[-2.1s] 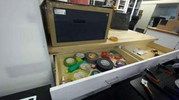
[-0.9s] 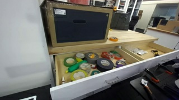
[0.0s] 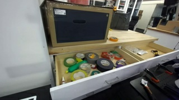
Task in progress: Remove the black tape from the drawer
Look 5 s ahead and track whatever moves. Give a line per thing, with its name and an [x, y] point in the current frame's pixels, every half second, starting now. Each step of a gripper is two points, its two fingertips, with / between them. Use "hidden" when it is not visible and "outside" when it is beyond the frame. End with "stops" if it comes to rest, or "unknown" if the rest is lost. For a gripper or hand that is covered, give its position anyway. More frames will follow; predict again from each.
gripper: [169, 21]/[163, 22] [153, 23]/[148, 23] [137, 26]/[135, 28] [128, 34]/[127, 37] [124, 40]/[123, 44] [122, 44]/[122, 48] [122, 44]/[122, 48] [116, 46]/[115, 50] [110, 53]/[108, 57] [106, 58]/[104, 62] [105, 58]/[103, 62]

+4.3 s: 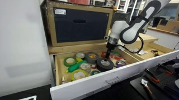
gripper: [106, 57]/[105, 61] [105, 58]/[103, 62] [105, 57]/[103, 62] [106, 58]/[105, 63] [105, 60]/[104, 63] [105, 60]/[104, 63] [105, 60]/[105, 62] [103, 60]/[103, 62] [103, 60]/[103, 65] [103, 60]/[103, 66] [104, 59]/[103, 64]

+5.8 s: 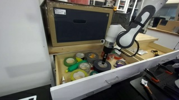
black tape roll: [102, 66] [103, 65] [104, 60] [106, 60] [108, 62] [105, 61] [102, 58] [102, 57] [102, 58] [104, 59] [110, 52]
gripper: [103, 61]/[103, 64] [104, 60]/[104, 62] [105, 56]/[105, 58] [107, 55]/[106, 57] [108, 58]/[108, 60] [106, 56]/[105, 58] [103, 54]/[102, 55] [103, 54]/[102, 55] [103, 54]/[102, 56] [105, 55]/[104, 56] [110, 50]/[109, 52]

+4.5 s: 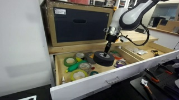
black tape roll: [104, 59] [110, 51] [117, 44] [121, 41] [124, 39] [128, 36] [127, 32] [127, 29] [126, 26] stops
gripper: [105, 55]/[104, 56] [110, 50]/[110, 51] [119, 41]/[118, 42] [123, 39]/[121, 40] [127, 37]/[125, 38] [132, 35]/[130, 35] [133, 31]/[130, 32] [132, 29]/[129, 28] [131, 28]/[128, 27] [132, 27]/[129, 26] [132, 29]/[129, 28]

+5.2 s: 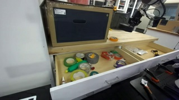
black tape roll: [126, 28] [126, 30] [122, 25] [119, 26] [115, 28] [115, 31] [114, 33] [112, 34] [110, 34] [108, 34] [109, 33]
gripper: [132, 29]/[129, 28] [132, 31]/[128, 31] [128, 26]/[125, 25] [124, 28]/[120, 27] [121, 29]/[118, 28] [119, 32]/[116, 31] [120, 34]/[117, 34] [117, 35]/[114, 34] [114, 34]/[111, 34] [113, 34]/[110, 34] [112, 34]/[109, 34]

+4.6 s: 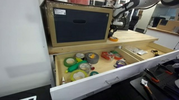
black tape roll: [108, 34] [109, 33] [111, 32] [111, 32] [109, 34] stops
gripper: [113, 34]/[110, 34] [112, 34]/[109, 34] [116, 32]/[113, 32] [116, 32]/[113, 32] [114, 33]/[111, 33] [116, 28]/[111, 27] [124, 21]/[117, 20] [127, 18]/[120, 17] [128, 19]/[121, 18] [132, 21]/[125, 20] [137, 24]/[130, 23]

